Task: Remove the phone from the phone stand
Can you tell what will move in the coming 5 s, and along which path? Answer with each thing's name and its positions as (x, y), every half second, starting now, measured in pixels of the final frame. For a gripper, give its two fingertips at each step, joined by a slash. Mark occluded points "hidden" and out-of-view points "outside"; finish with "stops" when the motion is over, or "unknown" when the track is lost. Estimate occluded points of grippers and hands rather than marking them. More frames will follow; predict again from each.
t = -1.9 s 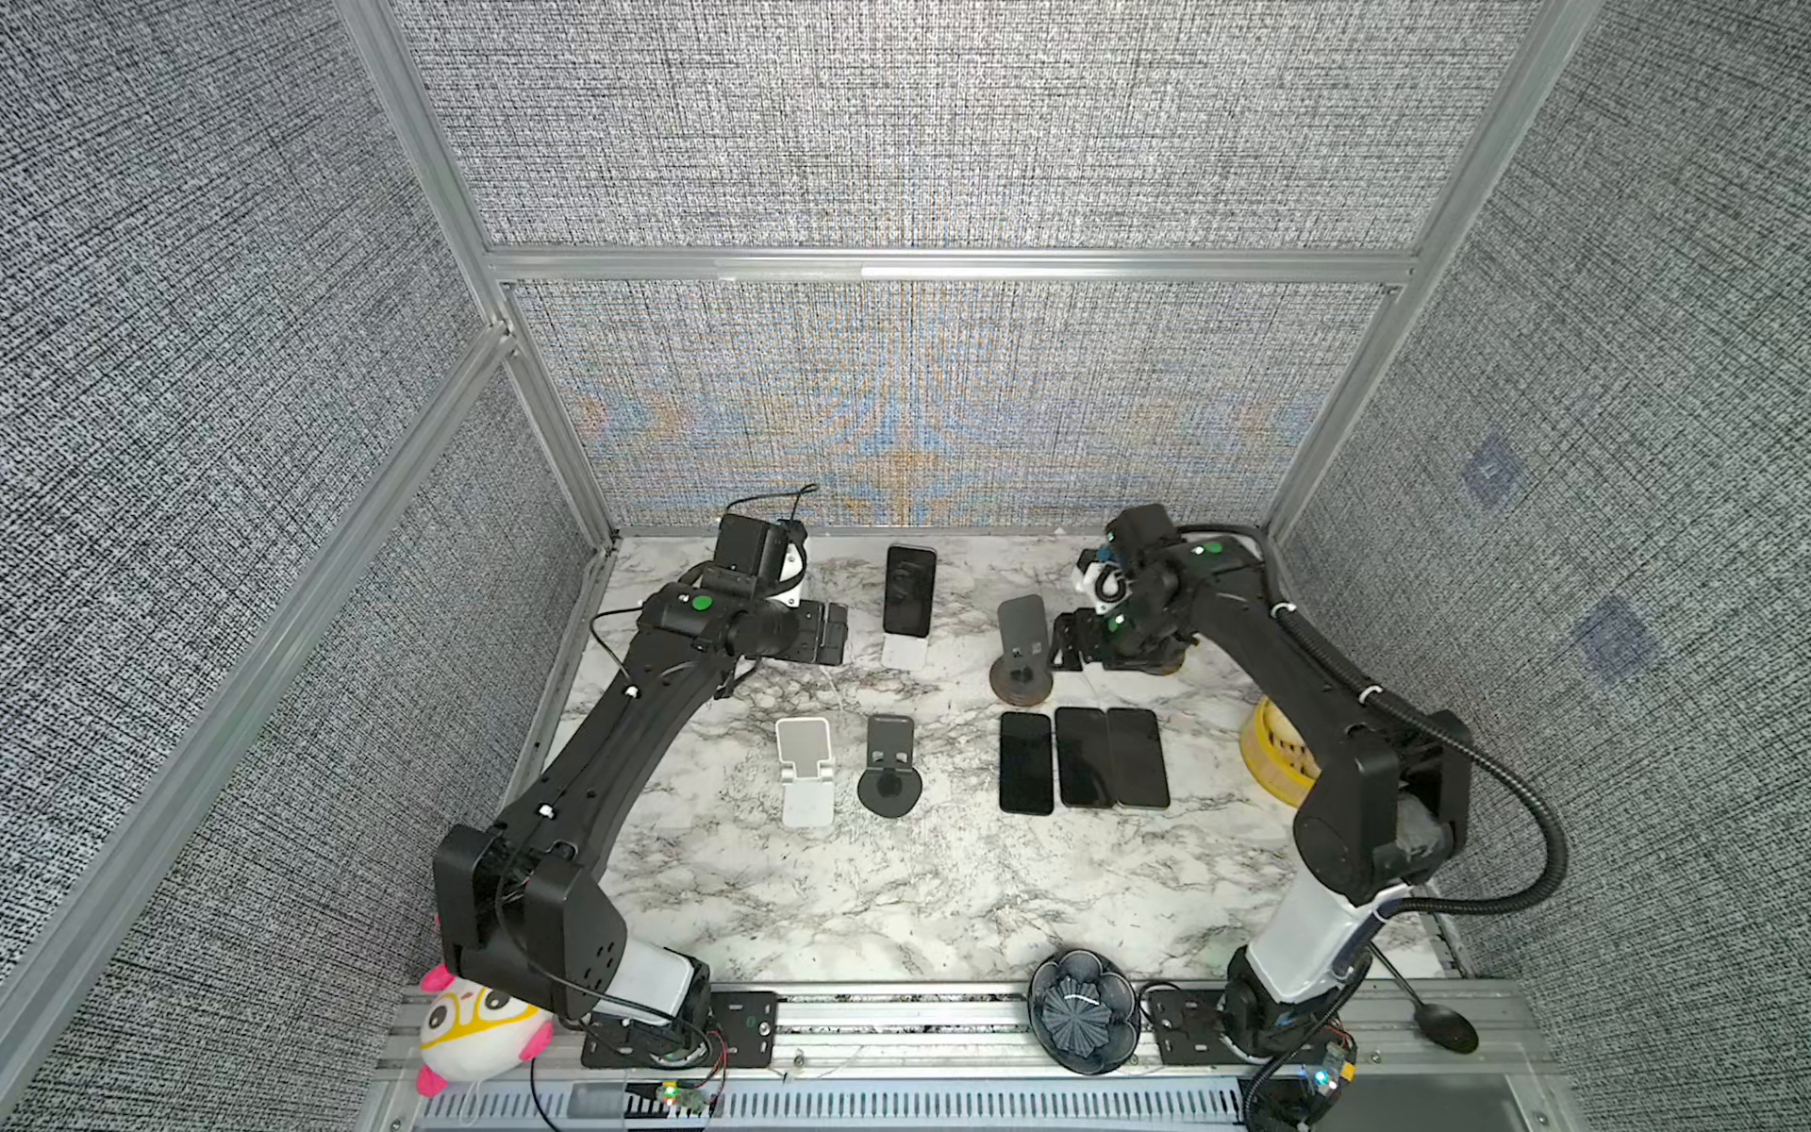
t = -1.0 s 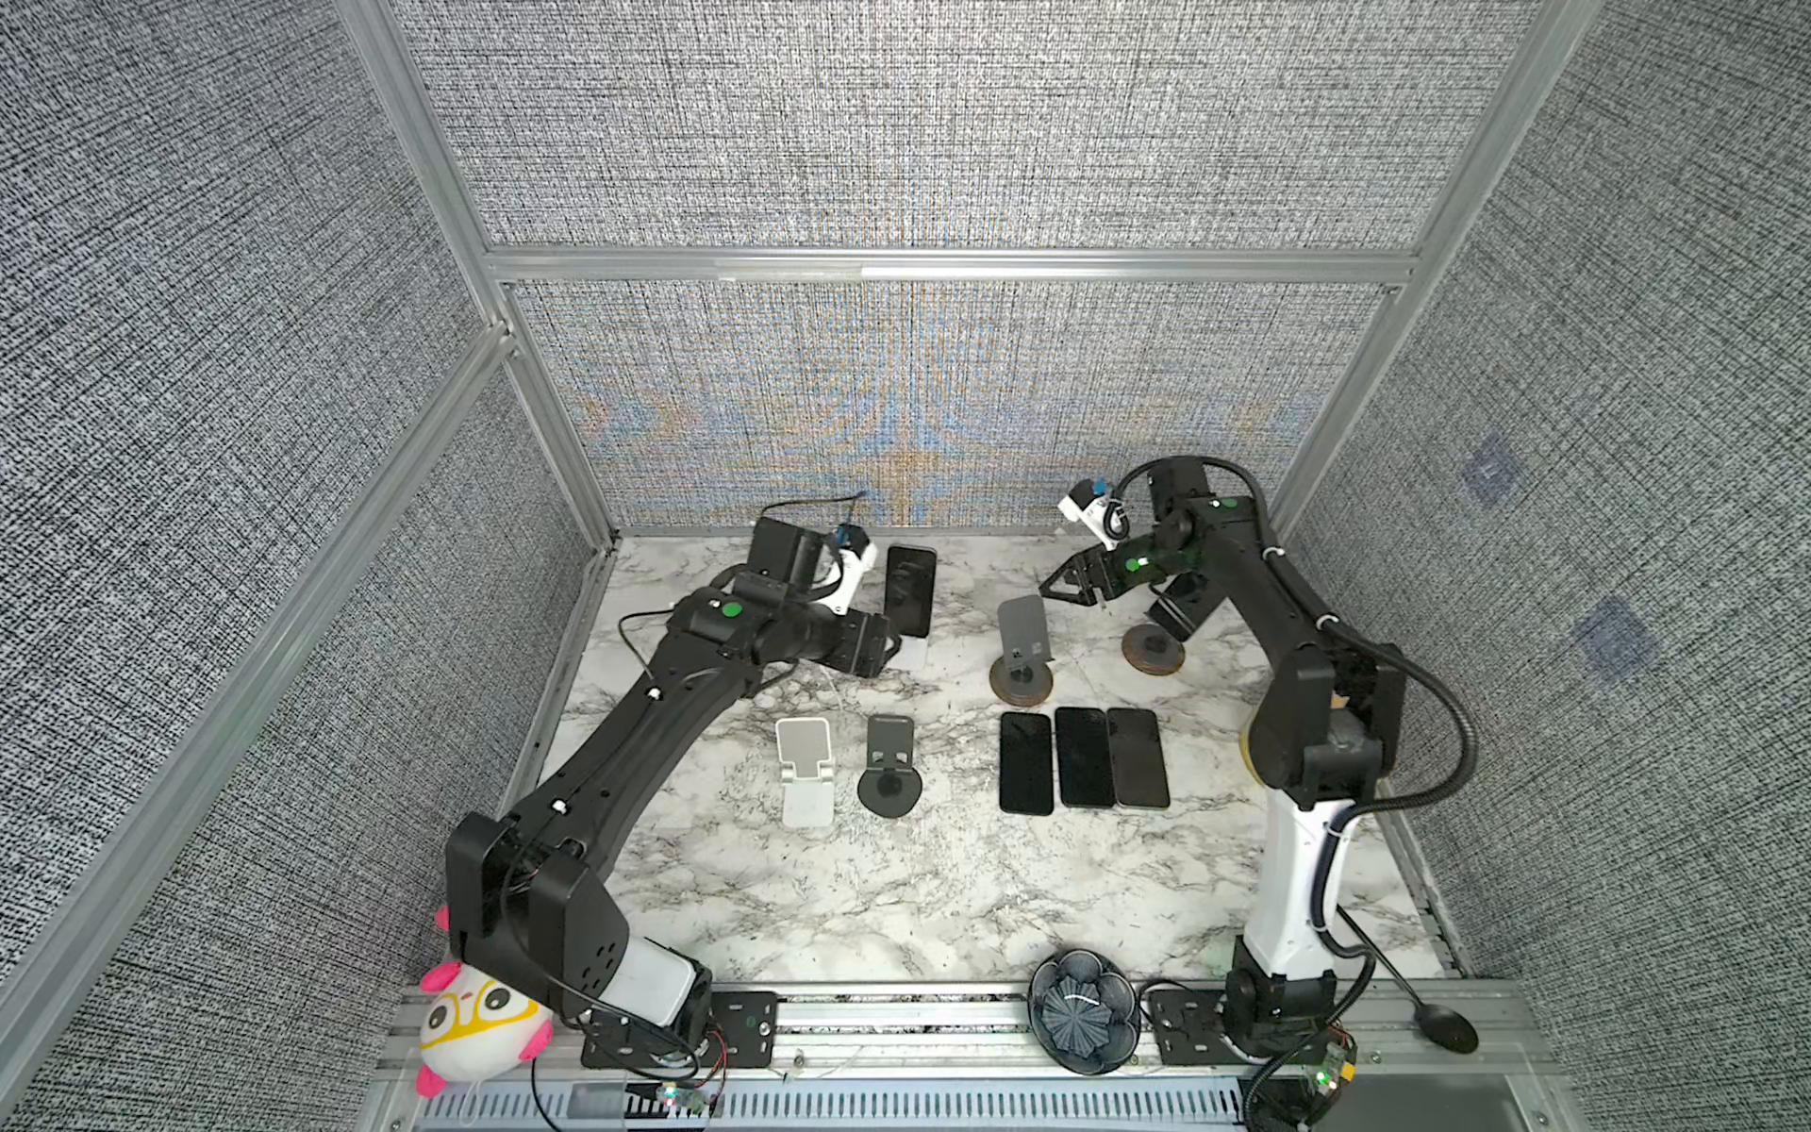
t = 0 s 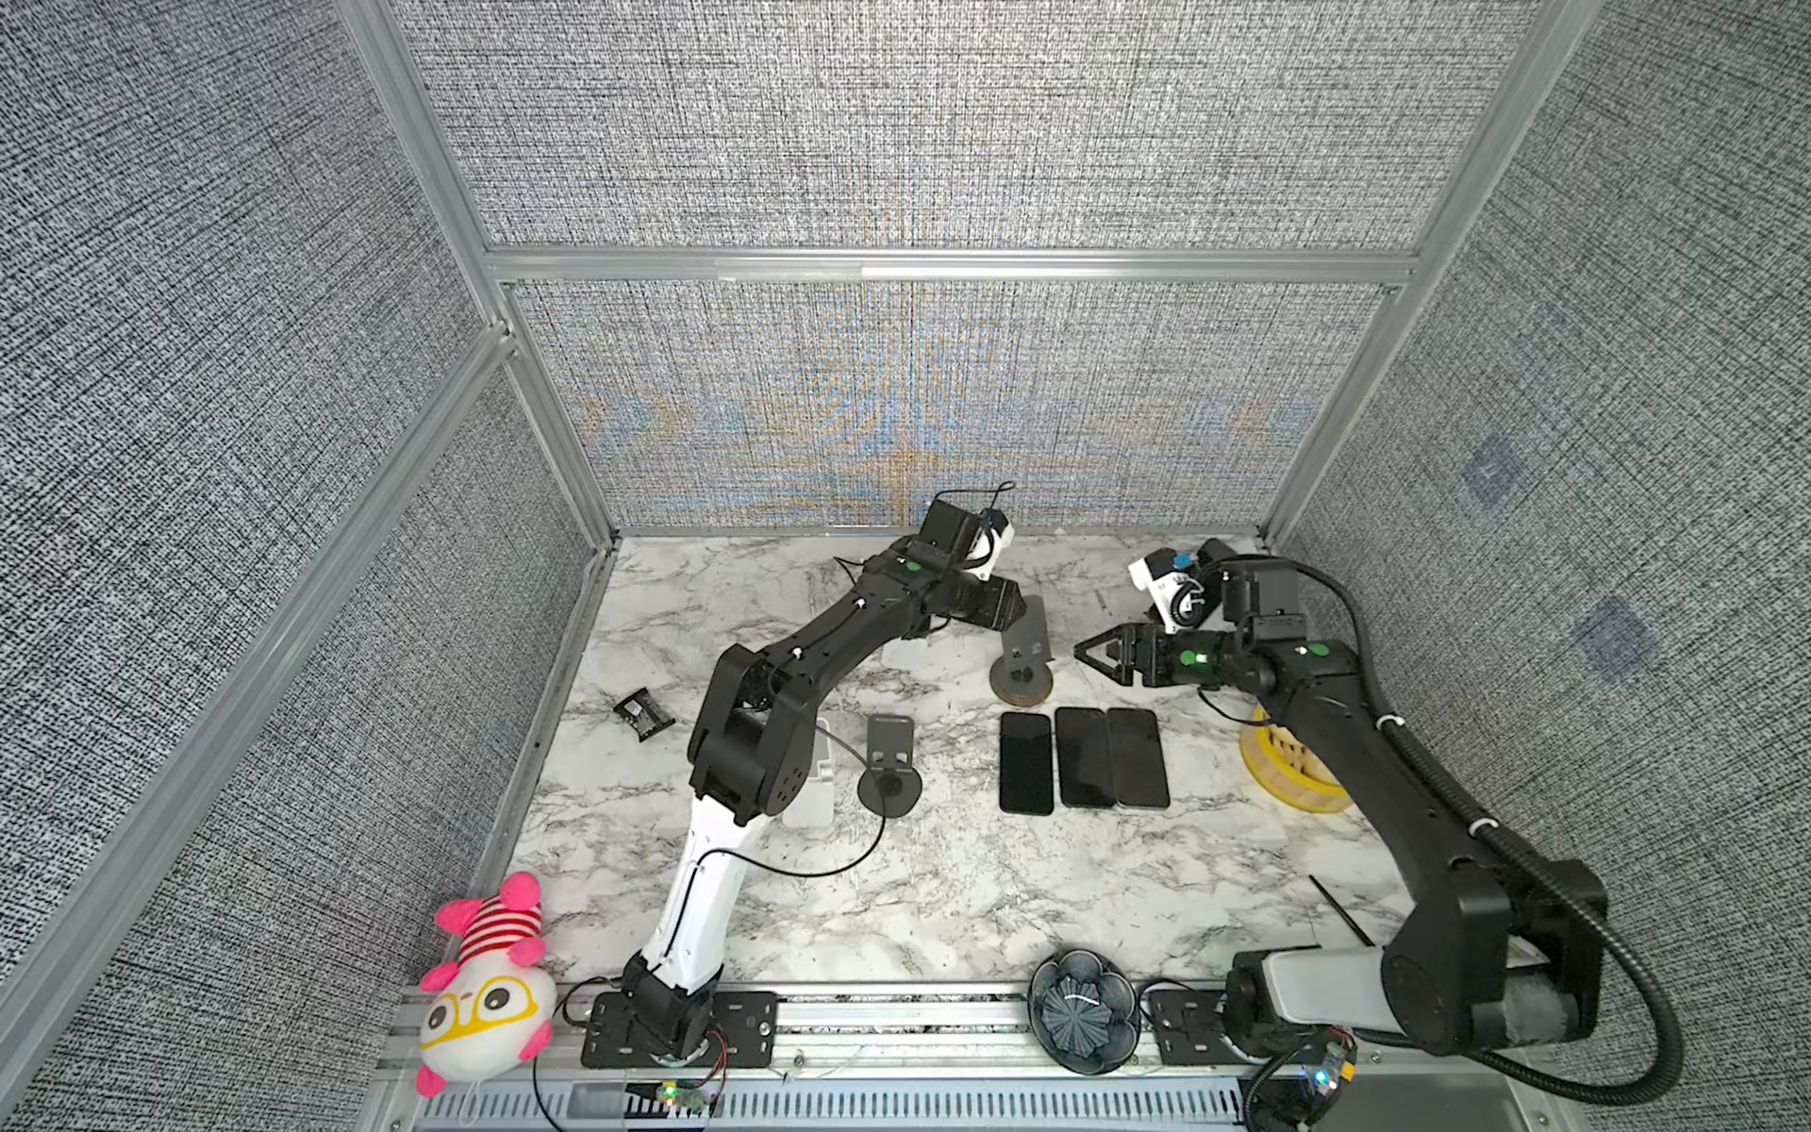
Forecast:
grey stand with wooden base: (1022, 654) (1027, 654) (1033, 654) (1030, 634) (900, 628) (791, 650) (739, 672) stops
robot's left gripper: (995, 602)/(1025, 610) (1012, 612)/(1023, 615) (1027, 608)/(1029, 608) (1027, 591)/(1029, 591) (896, 586)/(898, 586) (758, 598)/(761, 597) (714, 646)/(716, 645) (700, 658)/(715, 648) (651, 638)/(718, 609) (841, 636)/(877, 646) (882, 691)/(908, 702)
robot's right gripper: (1077, 650)/(1106, 650) (1078, 662)/(1110, 661) (1083, 666)/(1117, 664) (1099, 660)/(1136, 660) (1107, 660)/(1146, 660) (1073, 699)/(1108, 695) (979, 799)/(995, 783) (923, 798)/(948, 774) (951, 742)/(974, 726) (1010, 734)/(1037, 724) (1014, 737)/(1039, 727)

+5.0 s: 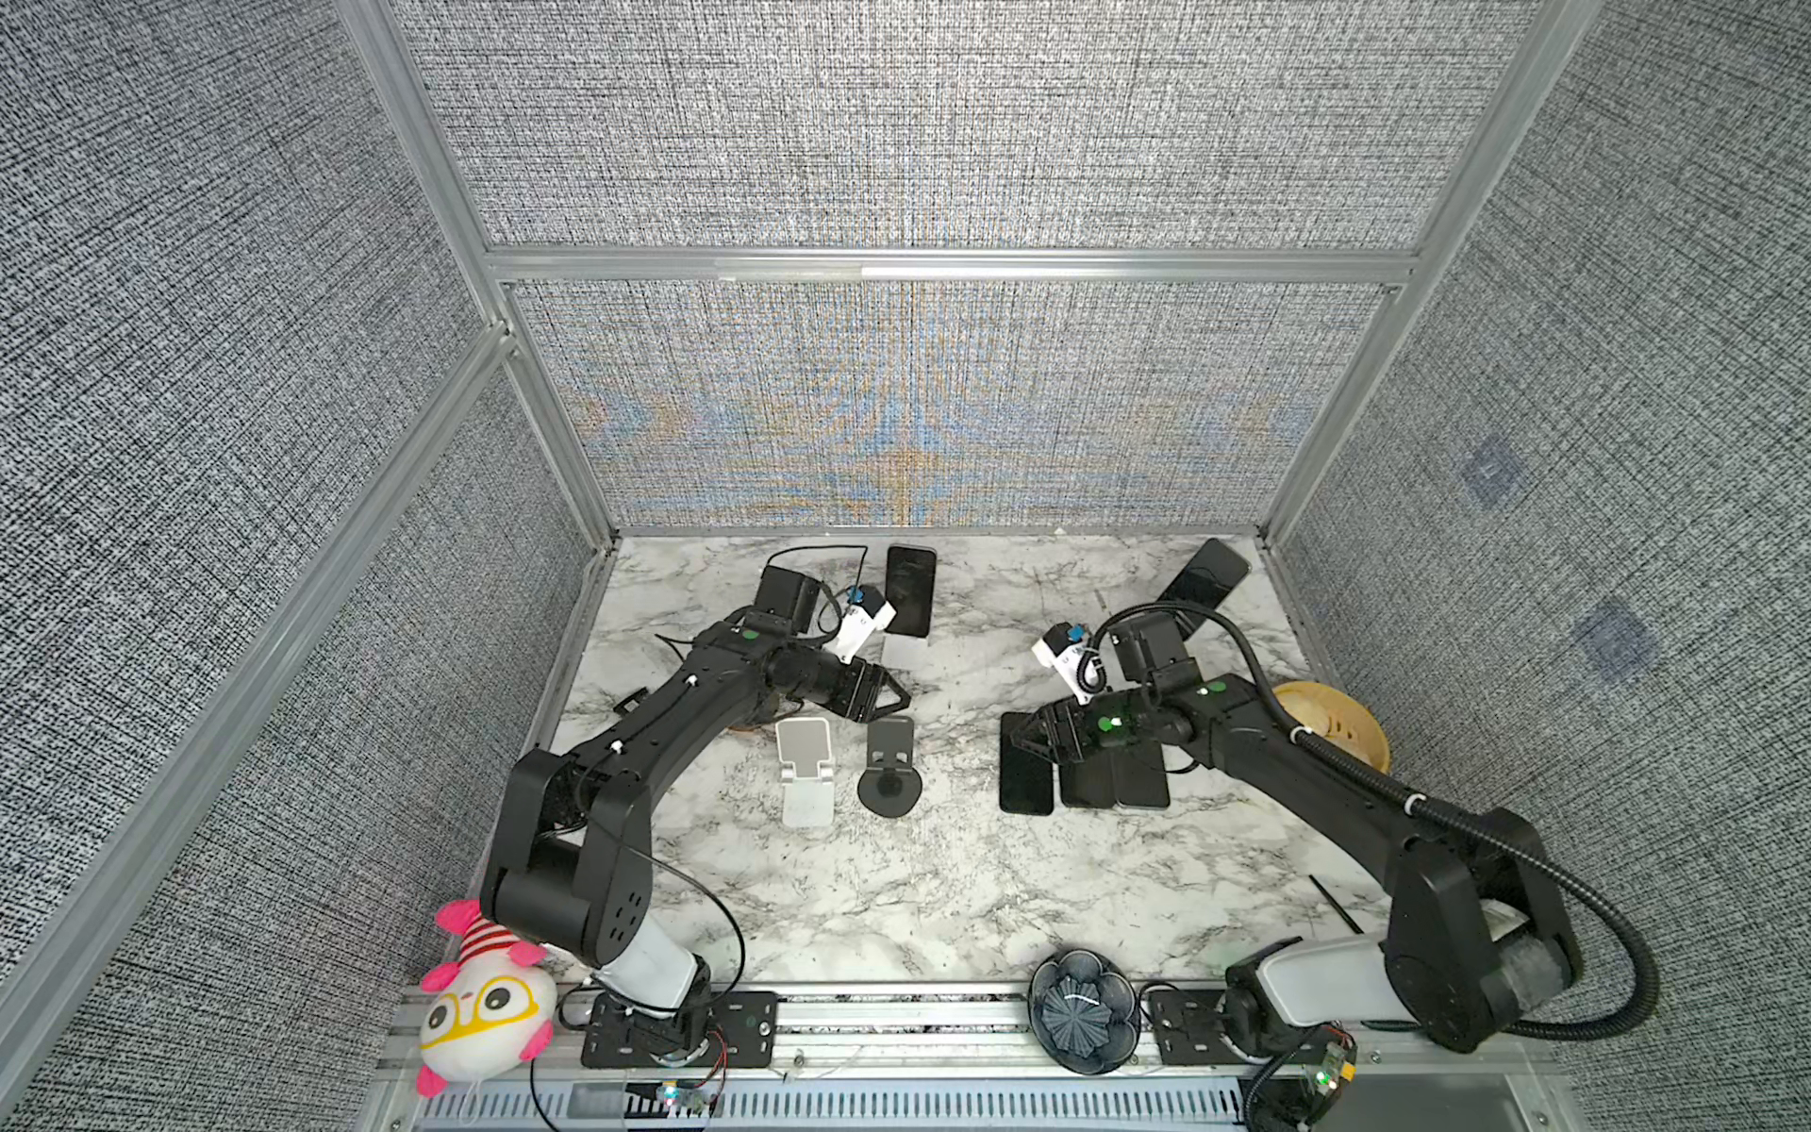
dark grey round-base stand: (888, 767) (888, 767) (908, 739) (860, 671) (815, 645) stops
robot's left gripper: (882, 691)/(908, 702) (887, 716)/(902, 723) (896, 703)/(897, 704) (849, 640)/(851, 640) (802, 616)/(804, 616) (796, 617)/(798, 616) (771, 607)/(821, 599) (849, 538)/(910, 556) (985, 557)/(1042, 588) (1014, 563)/(1067, 595) (1013, 571)/(1064, 602)
robot's right gripper: (1014, 737)/(1039, 727) (1016, 737)/(1043, 727) (1021, 736)/(1048, 726) (1031, 738)/(1059, 728) (1057, 741)/(1090, 733) (1062, 743)/(1096, 736) (1085, 724)/(1150, 719) (1206, 665)/(1274, 696) (1234, 606)/(1278, 650) (1259, 636)/(1264, 647) (1224, 605)/(1224, 607)

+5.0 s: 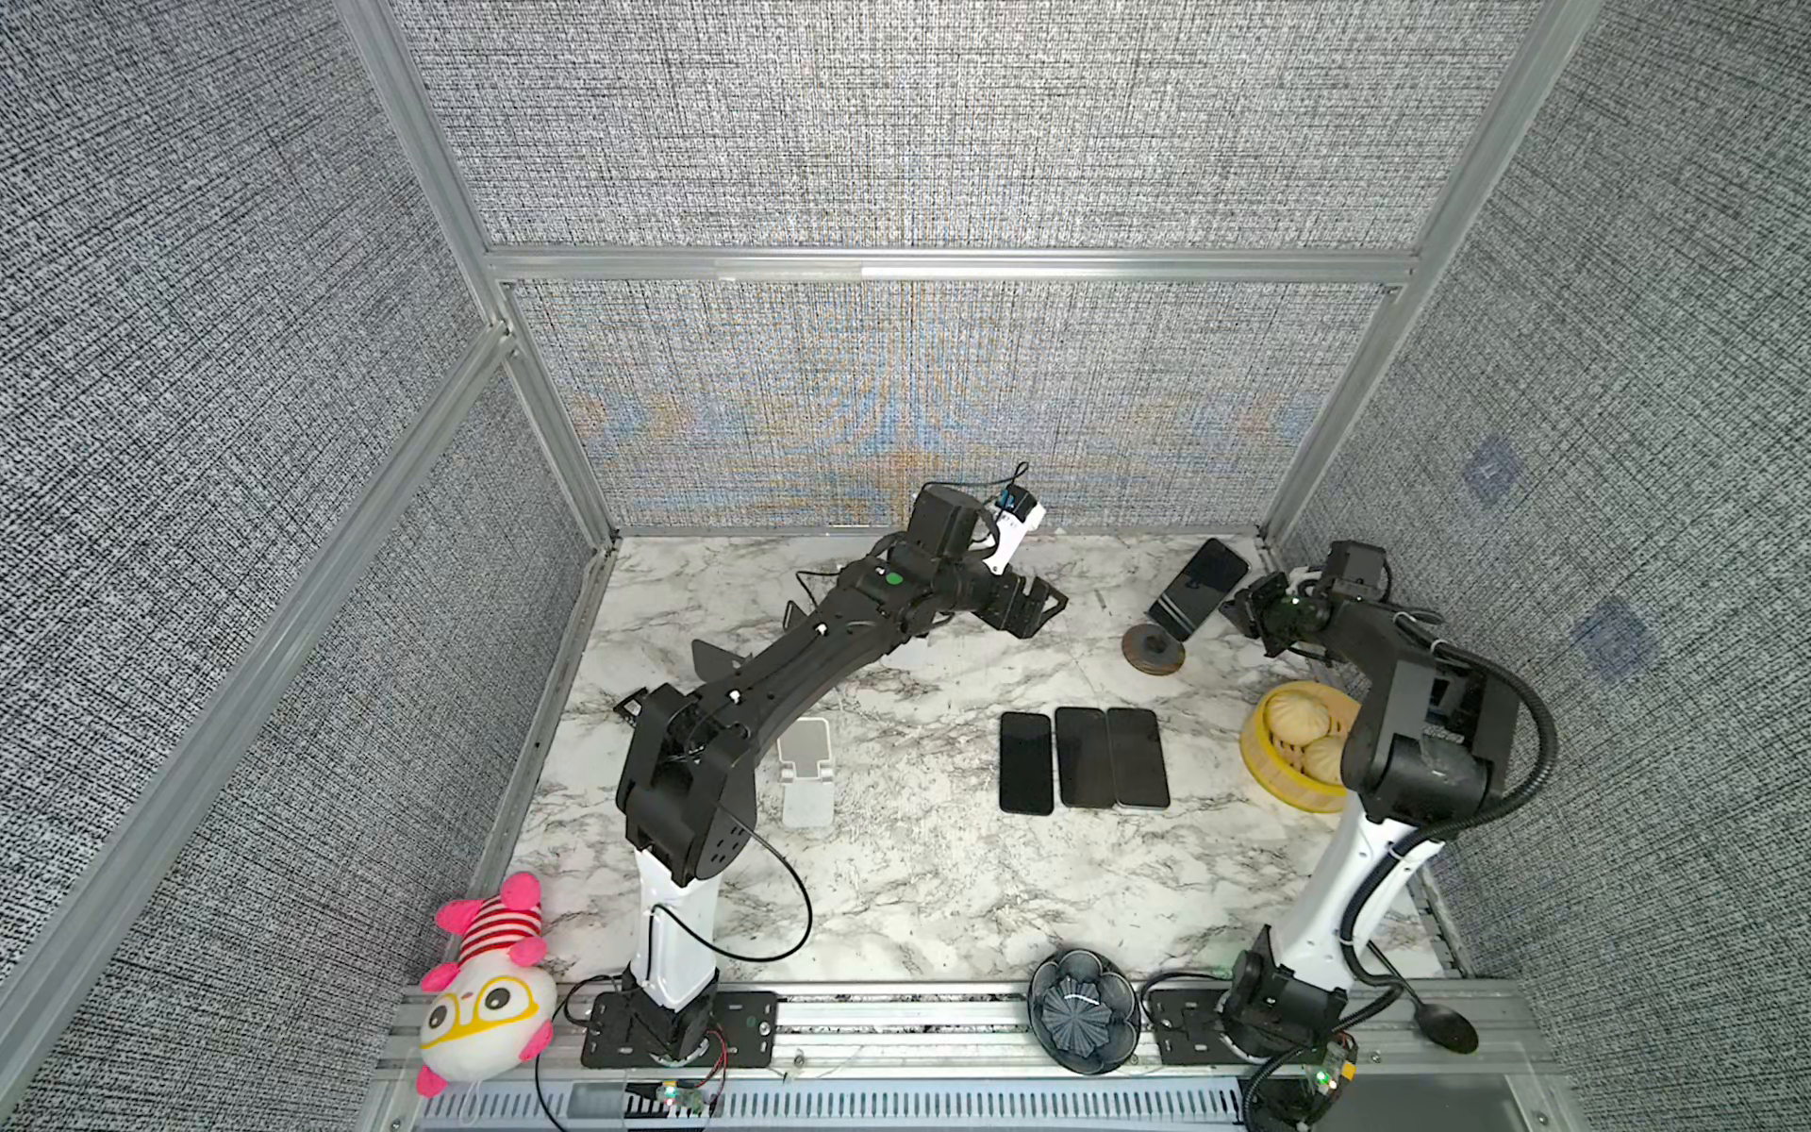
robot's right gripper: (1224, 605)/(1224, 607) (1208, 632)/(1208, 634) (1195, 639)/(1197, 645) (1193, 640)/(1193, 641) (1191, 642)/(1191, 642) (1200, 647)/(1201, 649) (1233, 627)/(1240, 646) (1192, 595)/(1228, 627) (1174, 605)/(1205, 630) (1179, 603)/(1199, 619) (1181, 602)/(1192, 611)

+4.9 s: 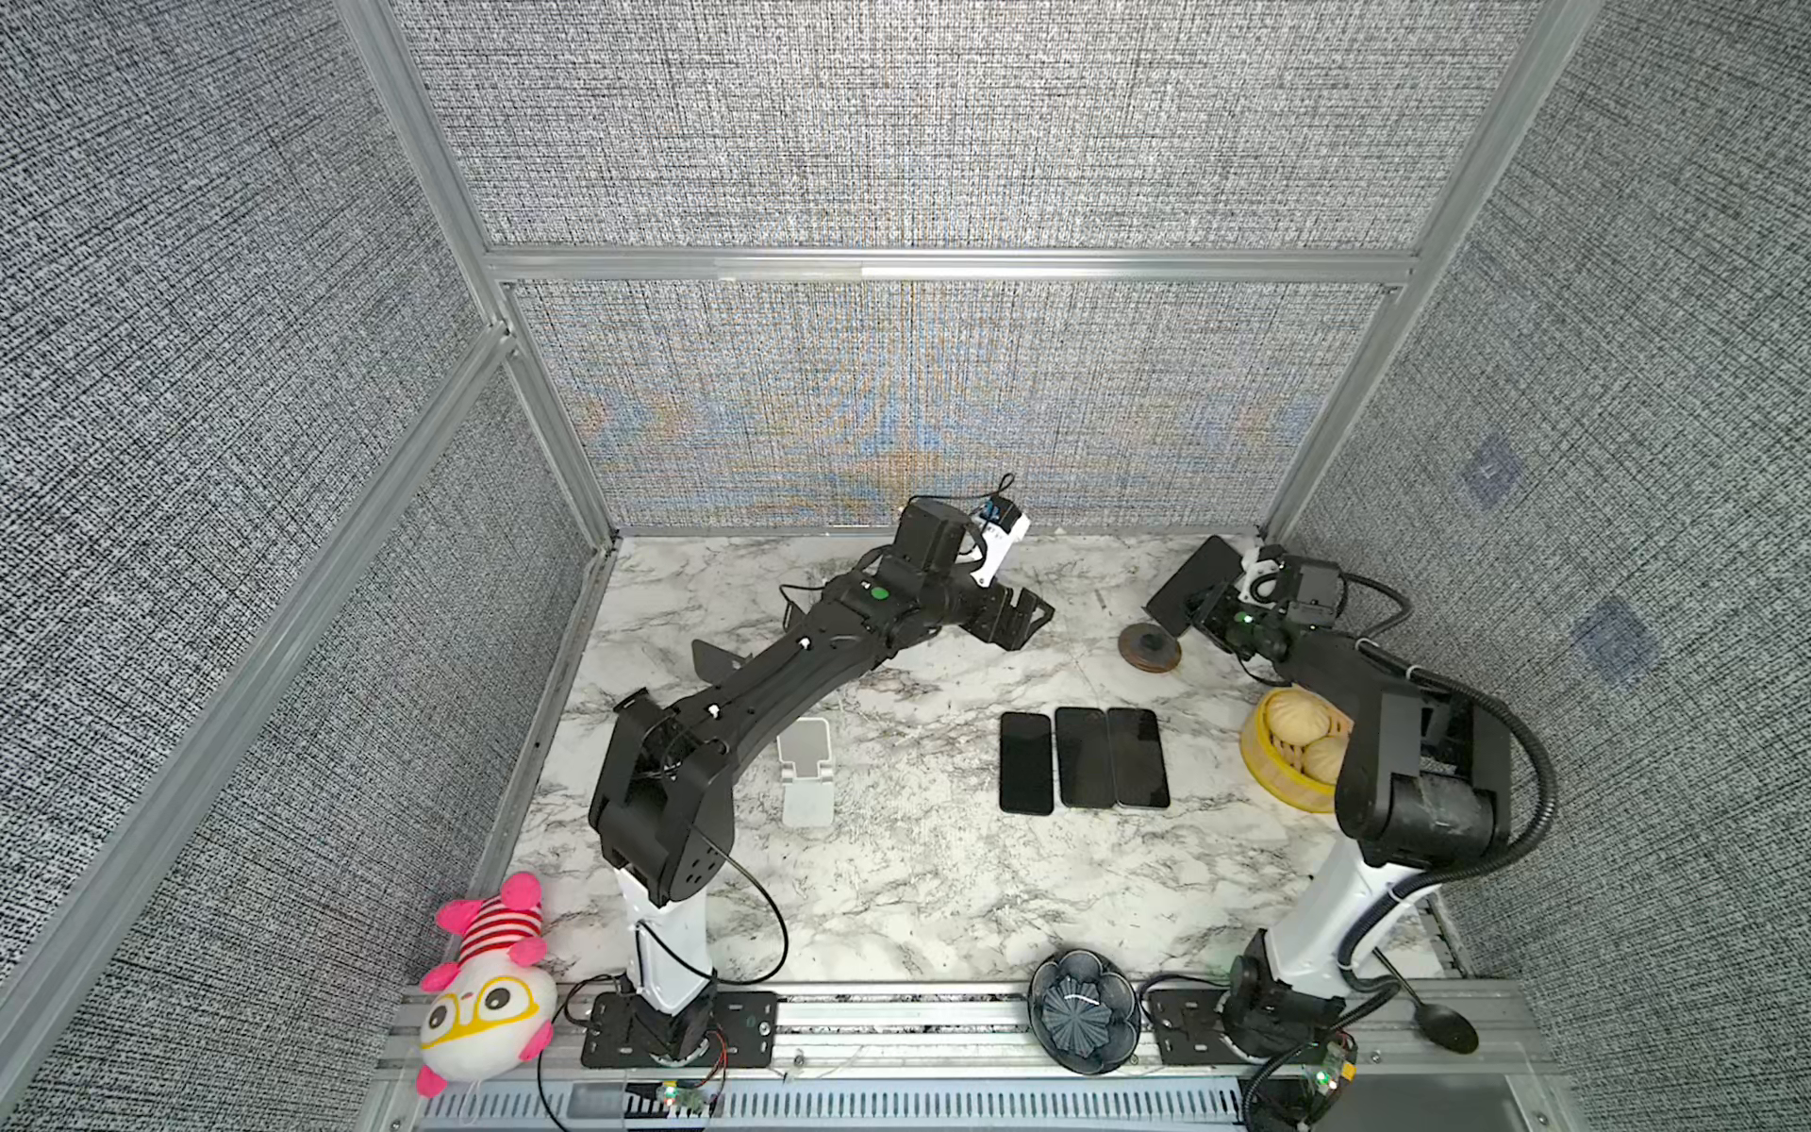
grey stand with wooden base: (1160, 623) (1155, 620) (1133, 615) (1084, 616) (1063, 617) stops
black phone: (1194, 586) (1188, 580) (1165, 578) (1110, 580) (1080, 585) stops
robot's left gripper: (997, 583)/(1050, 613) (997, 582)/(1051, 612) (996, 584)/(1049, 614) (994, 585)/(1047, 615) (990, 595)/(1043, 626) (998, 590)/(1050, 620) (1015, 586)/(1063, 626) (1047, 548)/(1079, 593) (1062, 562)/(1092, 607) stops
robot's right gripper: (1180, 601)/(1193, 612) (1175, 601)/(1183, 608) (1156, 601)/(1162, 605) (1104, 609)/(1109, 612) (1059, 627)/(1064, 628) (1064, 634)/(1070, 635) (1082, 642)/(1092, 646) (1110, 653)/(1127, 660) (1122, 672)/(1140, 679) (1126, 666)/(1143, 676) (1141, 604)/(1164, 621)

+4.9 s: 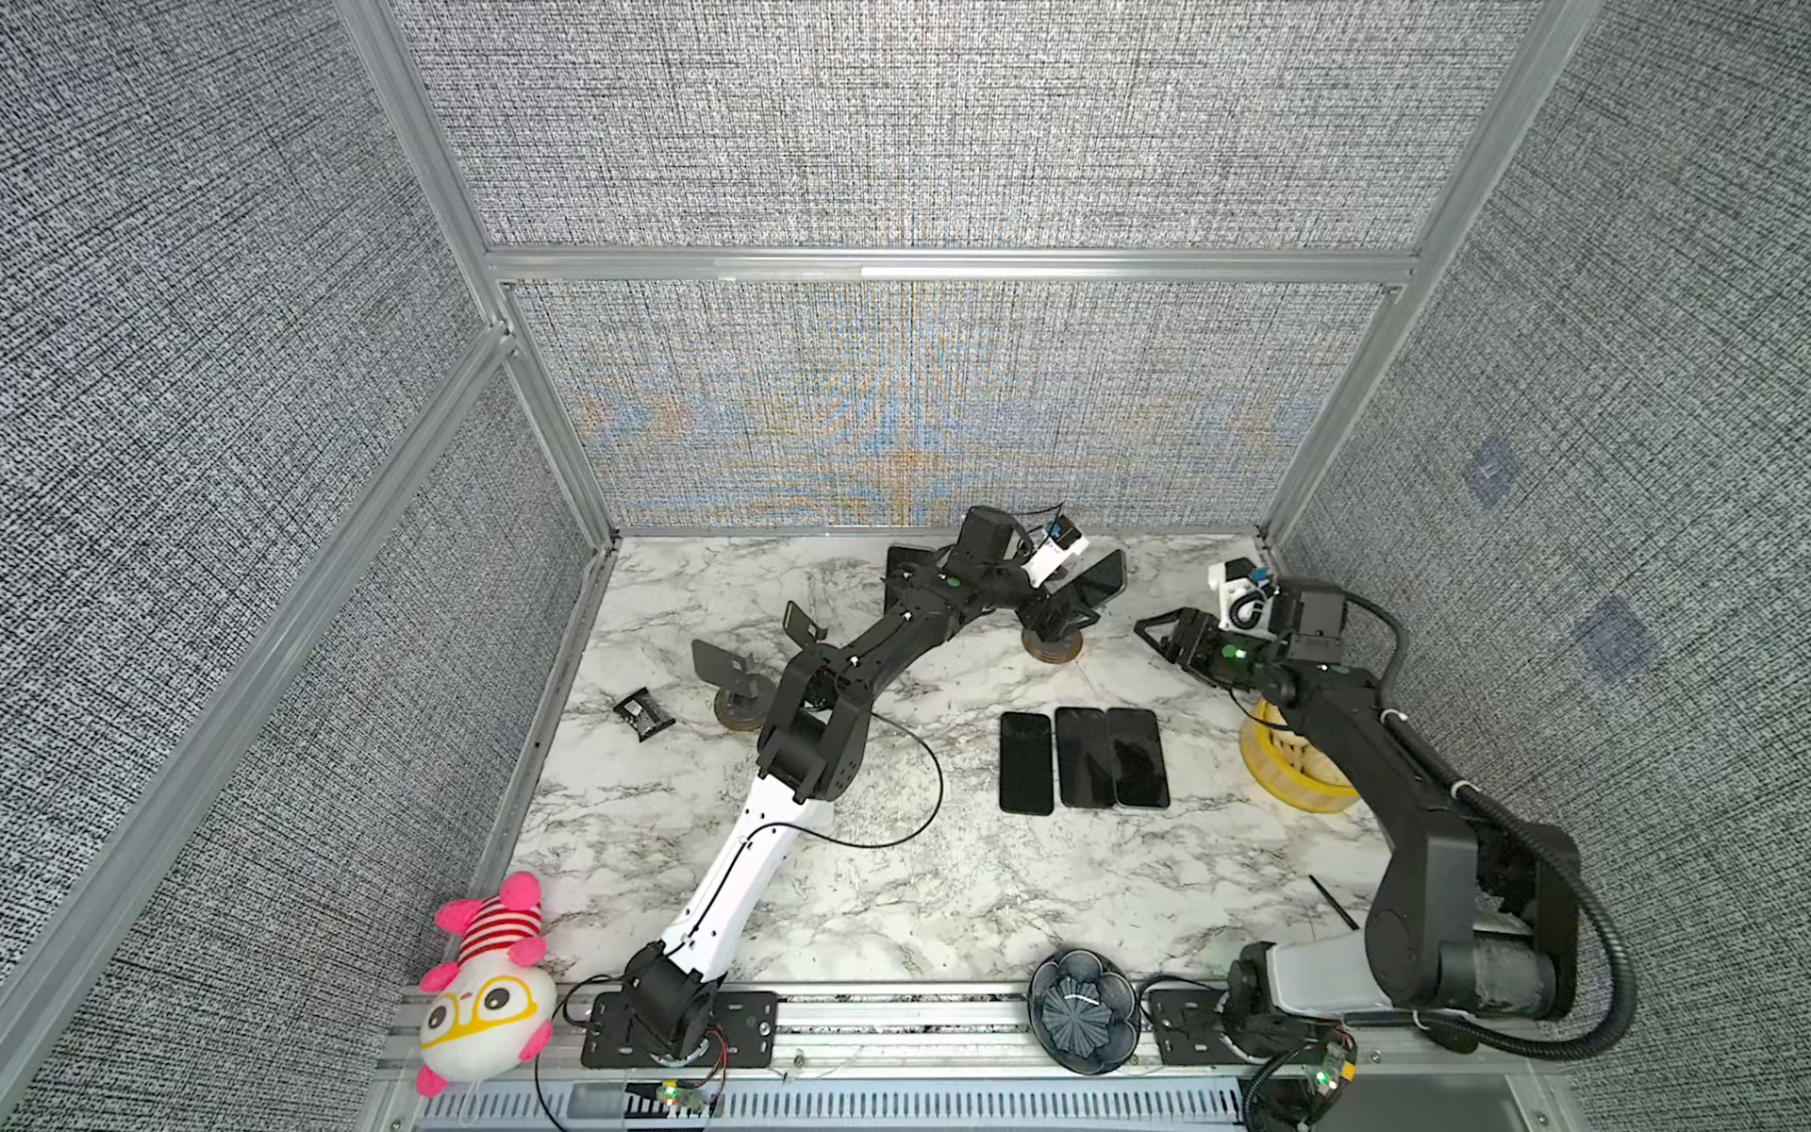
black phone: (1081, 594) (1081, 594) (1081, 594) (1081, 594) (1084, 591) (1087, 589) (1081, 597) (1078, 603) (1077, 604) (1071, 610) (1044, 647)
robot's left gripper: (1068, 573)/(1098, 617) (1066, 573)/(1096, 619) (1062, 575)/(1093, 622) (1059, 575)/(1089, 623) (1057, 572)/(1088, 621) (1056, 566)/(1087, 616) (1070, 585)/(1097, 642) (1072, 592)/(1099, 646) (1076, 598)/(1094, 636) (1067, 604)/(1089, 645) (1038, 603)/(1071, 641)
robot's right gripper: (1137, 626)/(1159, 641) (1118, 592)/(1136, 605) (1108, 590)/(1119, 600) (1106, 586)/(1113, 592) (1108, 587)/(1112, 590) (1113, 582)/(1116, 584) (1113, 594)/(1115, 595) (1102, 608)/(1104, 609) (1100, 610)/(1102, 610) (1086, 604)/(1109, 613) (1123, 632)/(1161, 646)

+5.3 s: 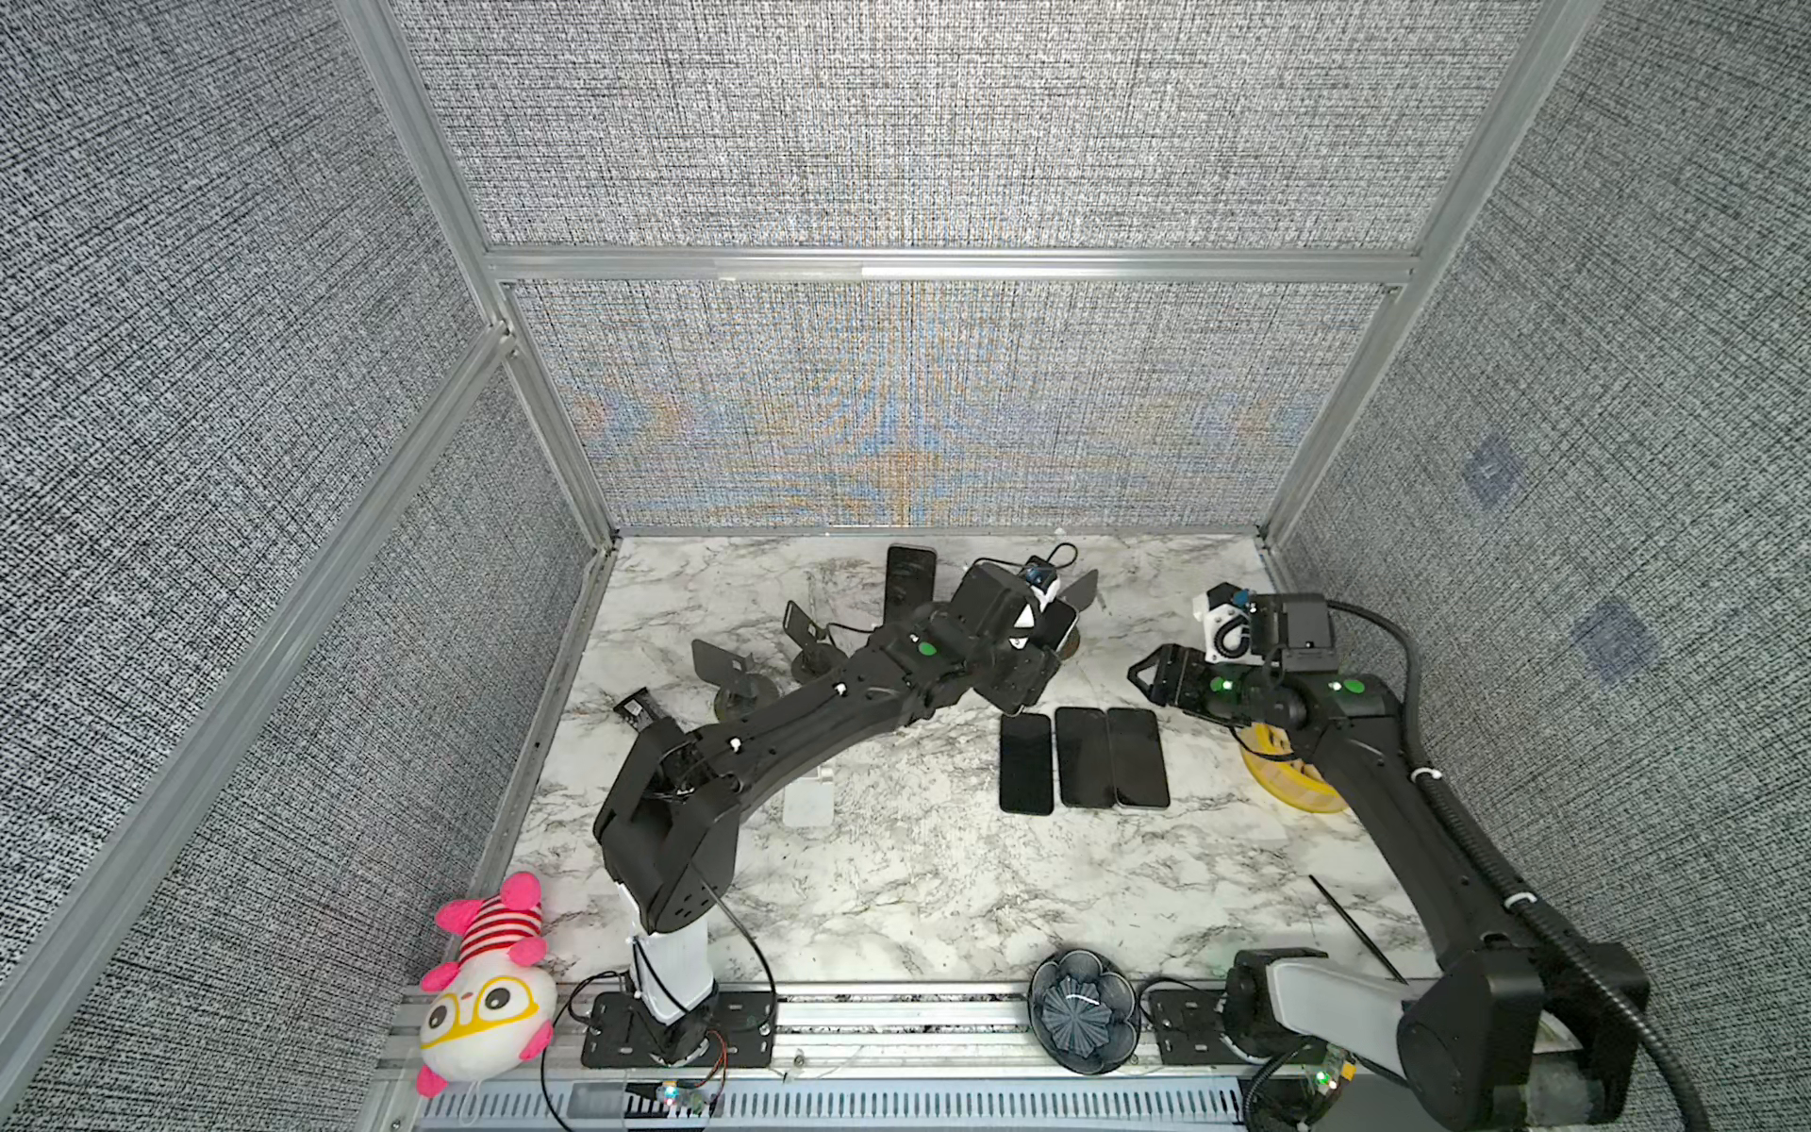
black phone: (1024, 674) (984, 714) (962, 743) (966, 752) (967, 757) (968, 761) stops
robot's left gripper: (1009, 636)/(1055, 665) (951, 701)/(1004, 703) (931, 744)/(981, 742) (943, 751)/(993, 755) (944, 756)/(993, 761) (943, 761)/(992, 766) (946, 761)/(995, 765) (947, 762)/(997, 766) (946, 762)/(1002, 768) (954, 759)/(1012, 762) (926, 767)/(955, 769)

